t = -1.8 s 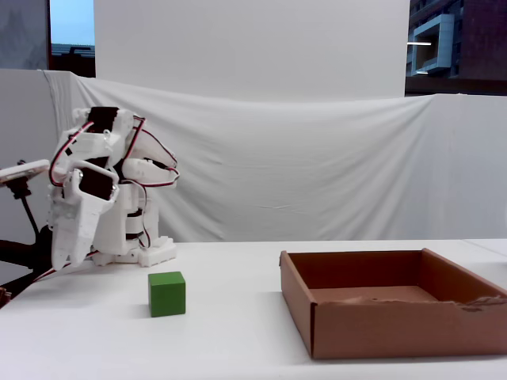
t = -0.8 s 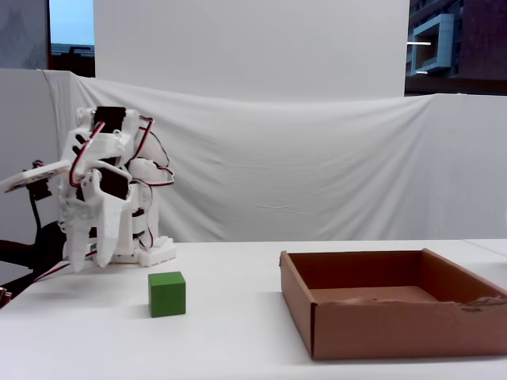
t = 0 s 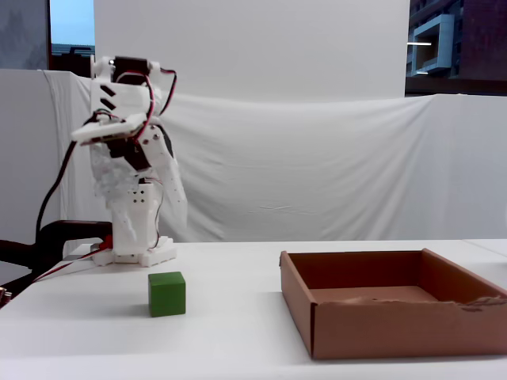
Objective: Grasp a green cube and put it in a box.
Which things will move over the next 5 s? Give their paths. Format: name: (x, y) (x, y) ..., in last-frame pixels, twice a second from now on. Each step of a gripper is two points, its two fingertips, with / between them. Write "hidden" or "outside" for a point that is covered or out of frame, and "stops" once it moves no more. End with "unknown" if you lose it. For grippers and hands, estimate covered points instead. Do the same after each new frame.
white robot gripper: (135, 241)/(184, 227) (139, 253)/(191, 243) (133, 260)/(189, 253) (135, 275)/(192, 268) (137, 286)/(193, 279) (139, 295)/(194, 288) (141, 298)/(194, 292) (142, 299)/(189, 294) (144, 294)/(186, 290) (152, 275)/(194, 270) (149, 279)/(198, 272)

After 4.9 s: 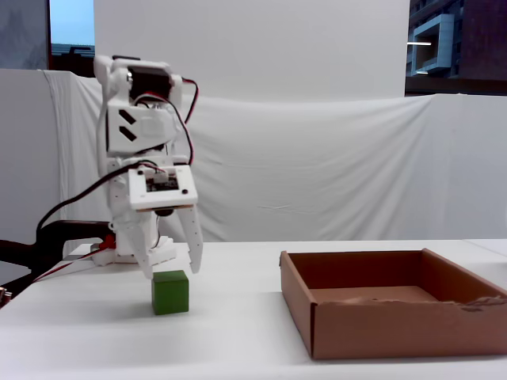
green cube: (170, 292) (170, 292) (170, 292) (170, 292) (168, 291) (165, 290) (179, 272) (217, 230) (262, 218) (300, 230) (316, 251)
white robot gripper: (149, 278)/(195, 272) (148, 283)/(211, 272) (146, 291)/(205, 281) (145, 298)/(200, 289) (144, 298)/(194, 290) (144, 297)/(189, 291) (159, 280)/(201, 273) (200, 237)/(241, 226) (254, 224)/(284, 214) (295, 237)/(320, 226) (311, 259)/(335, 247)

